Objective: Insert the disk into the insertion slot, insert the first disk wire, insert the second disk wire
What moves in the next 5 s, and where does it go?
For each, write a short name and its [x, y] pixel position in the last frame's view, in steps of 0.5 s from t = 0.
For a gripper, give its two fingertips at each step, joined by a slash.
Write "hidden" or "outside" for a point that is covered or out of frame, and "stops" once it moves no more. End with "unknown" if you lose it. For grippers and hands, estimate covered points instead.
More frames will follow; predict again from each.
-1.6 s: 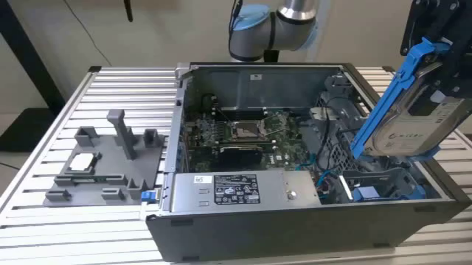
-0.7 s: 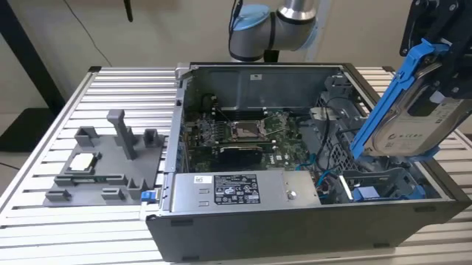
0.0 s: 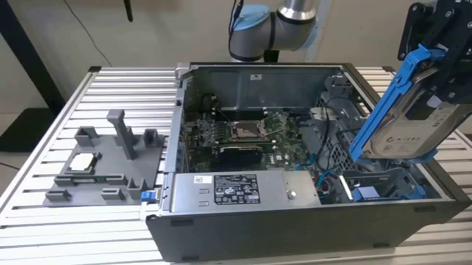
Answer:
hard disk in blue caddy: [421, 113] [420, 115] [419, 117] [418, 119] [417, 121] [415, 123] [414, 125] [413, 126] [412, 128] stops
gripper: [402, 104]/[414, 117] [401, 107]/[412, 119] [400, 109]/[411, 121] [399, 110]/[410, 123] [398, 112]/[409, 125] [397, 114]/[408, 126] [396, 116]/[407, 129] [395, 118]/[405, 130] [394, 119]/[405, 132] stops

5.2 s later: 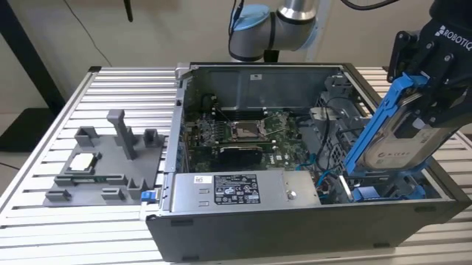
hard disk in blue caddy: [410, 131] [409, 132] [408, 134] [407, 136] [407, 136] [406, 137] [405, 138] [404, 139] stops
gripper: [392, 123]/[402, 135] [391, 125]/[401, 137] [390, 127]/[400, 139] [389, 127]/[399, 140] [389, 128]/[399, 140] [388, 130]/[398, 142] [387, 130]/[397, 143] [387, 131]/[396, 144] [385, 132]/[395, 145] stops

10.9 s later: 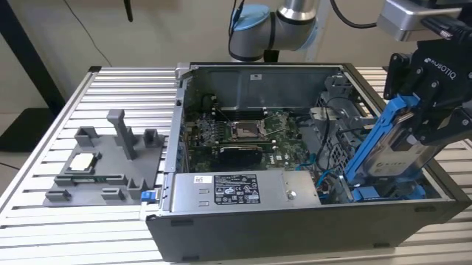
hard disk in blue caddy: [407, 142] [406, 144] [405, 146] [403, 148] [402, 149] [399, 152] [389, 162] [376, 177] [373, 182] [370, 188] [367, 194]
gripper: [390, 135]/[399, 148] [388, 138]/[397, 151] [387, 140]/[396, 152] [387, 141]/[396, 153] [385, 144]/[394, 156] [381, 147]/[390, 159] [378, 150]/[386, 163] [377, 149]/[388, 165] [379, 142]/[392, 162] [380, 137]/[394, 157] [375, 130]/[388, 149]

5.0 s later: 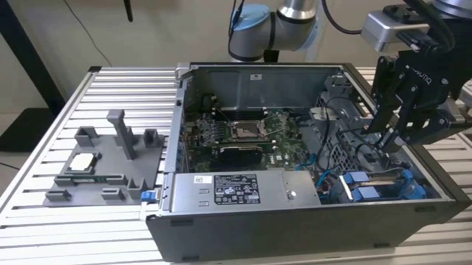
gripper: [375, 130]/[388, 149] [370, 125]/[382, 143] [367, 122]/[377, 140] [366, 121]/[376, 139] [365, 122]/[376, 140] [364, 122]/[374, 140] [364, 123]/[369, 133] [365, 126]/[368, 132] [367, 129]/[369, 134] stops

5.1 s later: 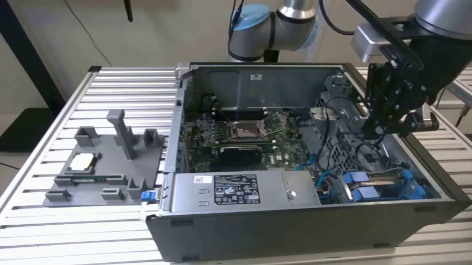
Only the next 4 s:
black disk wire: [364, 140] [365, 141] [365, 142] [365, 144] [366, 145] [366, 147] [366, 148] stops
gripper: [368, 132]/[371, 137] [369, 134]/[372, 138] [370, 136]/[373, 141] [372, 140]/[375, 144] [374, 144]/[377, 149] [376, 148]/[379, 153] [378, 151]/[381, 156] [379, 154]/[383, 158] [380, 155]/[384, 160]

